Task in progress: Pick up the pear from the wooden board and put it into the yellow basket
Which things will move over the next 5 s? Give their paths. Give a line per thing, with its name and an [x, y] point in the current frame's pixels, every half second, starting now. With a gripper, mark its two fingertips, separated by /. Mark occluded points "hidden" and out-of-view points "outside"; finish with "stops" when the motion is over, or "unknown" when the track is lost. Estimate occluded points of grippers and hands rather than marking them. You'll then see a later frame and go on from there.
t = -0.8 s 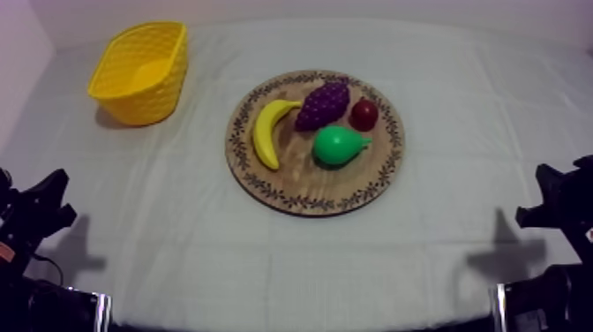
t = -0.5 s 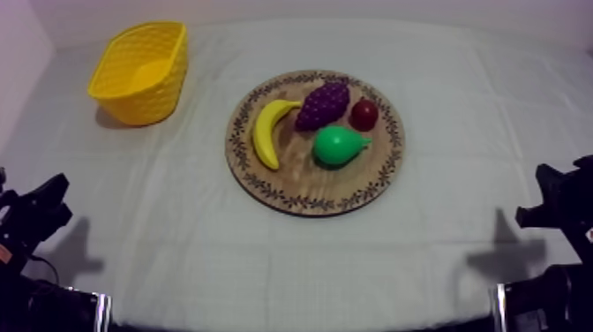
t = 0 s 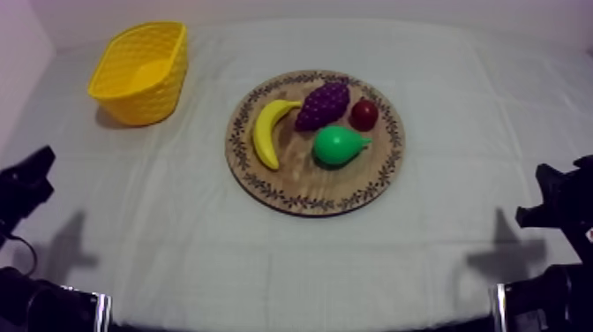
green pear: [339, 146] [339, 146] [339, 146] [339, 146] [339, 146] [339, 146] [339, 146] [321, 136] [230, 89] [138, 42] [111, 35]
robot's left gripper: [54, 157]/[54, 157] [74, 47]/[74, 47] outside [266, 108]/[266, 108] [246, 106]/[287, 144] [269, 102]/[313, 149] [308, 119]/[346, 163] [316, 138]/[342, 168] [265, 53]/[298, 75] [117, 9]/[150, 14] [105, 67]/[136, 68]

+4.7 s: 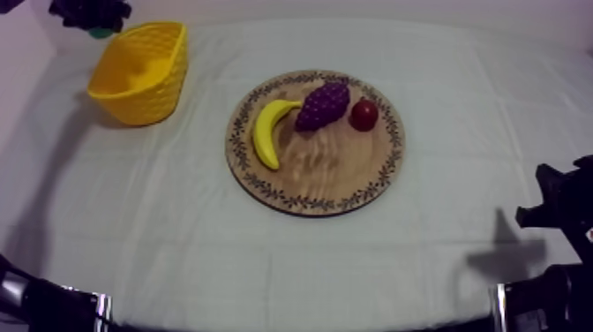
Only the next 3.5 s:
green pear: [102, 23] [117, 43] [133, 63] [144, 74] stops
robot's left gripper: [93, 35]/[125, 36] [115, 73]/[146, 74] [130, 79]/[159, 81] [122, 78]/[153, 79] [108, 73]/[110, 73] [62, 126]/[62, 126] [58, 167]/[58, 167] [68, 177]/[68, 177]

